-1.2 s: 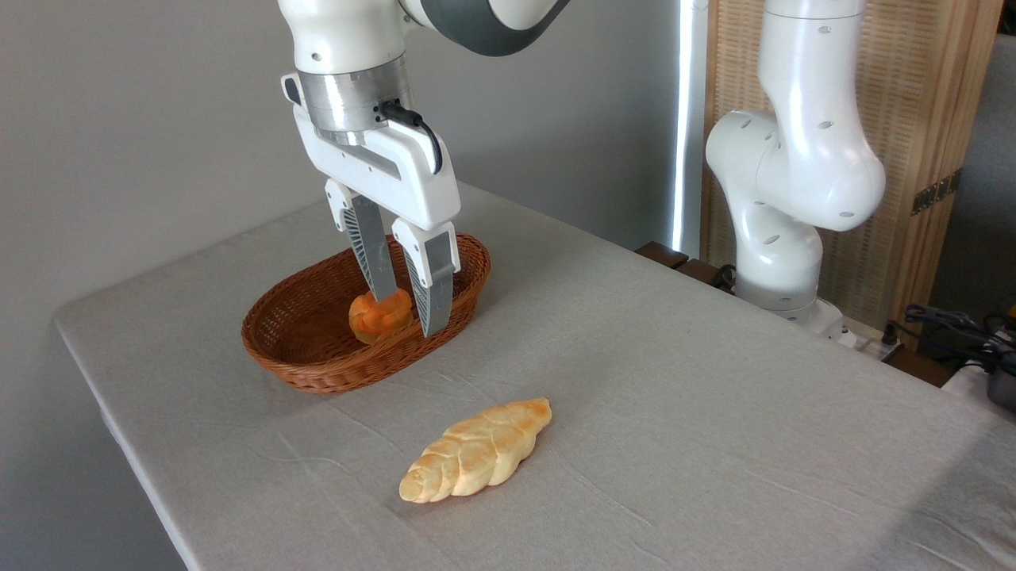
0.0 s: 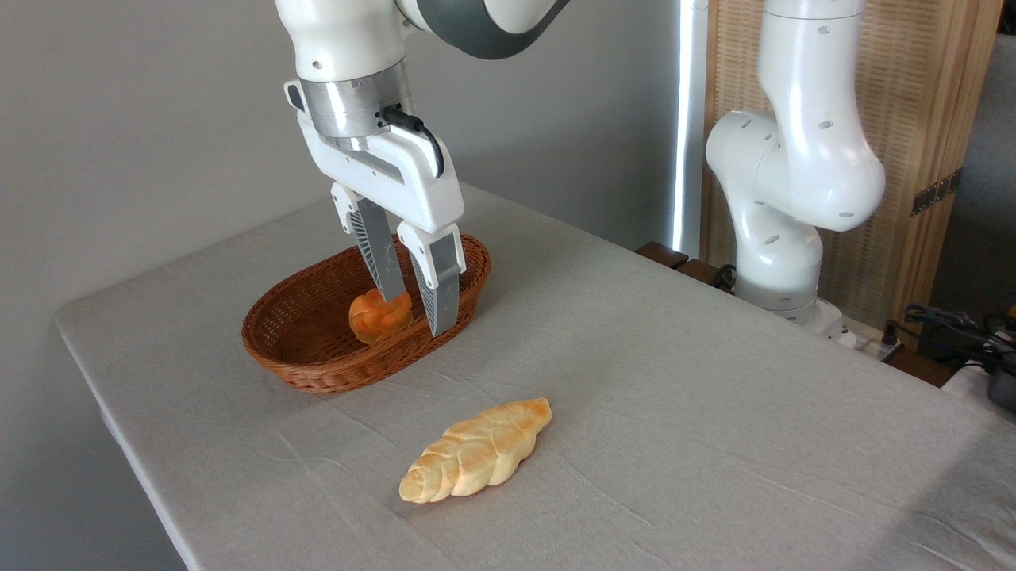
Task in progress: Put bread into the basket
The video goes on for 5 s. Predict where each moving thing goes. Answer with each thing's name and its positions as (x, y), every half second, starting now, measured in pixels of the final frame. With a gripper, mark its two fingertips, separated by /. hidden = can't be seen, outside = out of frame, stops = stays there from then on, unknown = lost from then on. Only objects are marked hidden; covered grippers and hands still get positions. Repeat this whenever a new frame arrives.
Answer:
braided bread loaf: (476, 450) (476, 450) (476, 450) (476, 450) (476, 450) (476, 450) (476, 450) (476, 450) (476, 450) (475, 451) (451, 427)
robot gripper: (394, 300)/(440, 335) (394, 300)/(440, 335) (394, 300)/(440, 335) (394, 300)/(440, 335) (393, 300)/(439, 335) (406, 316)/(455, 352) (440, 358)/(494, 397) (463, 403)/(519, 444) (462, 425)/(516, 468) (464, 430)/(511, 467) (448, 408)/(478, 434)

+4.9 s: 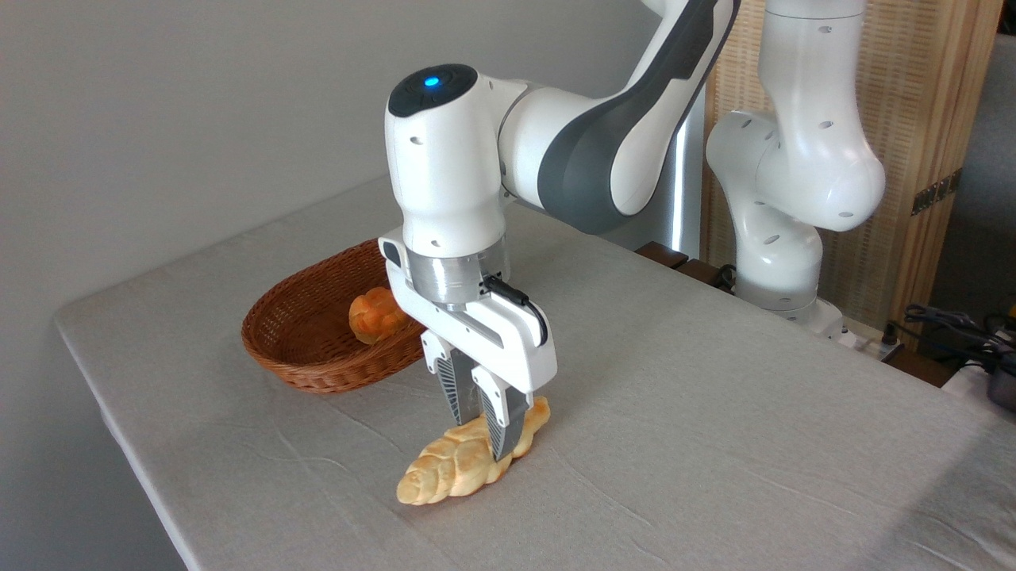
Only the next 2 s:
braided bread loaf: (473, 452) (364, 327) (357, 293) (351, 300) (346, 306)
robot gripper: (468, 433)/(500, 460) (367, 308)/(391, 332) (359, 279)/(379, 301) (341, 279)/(371, 308) (327, 279)/(364, 314)

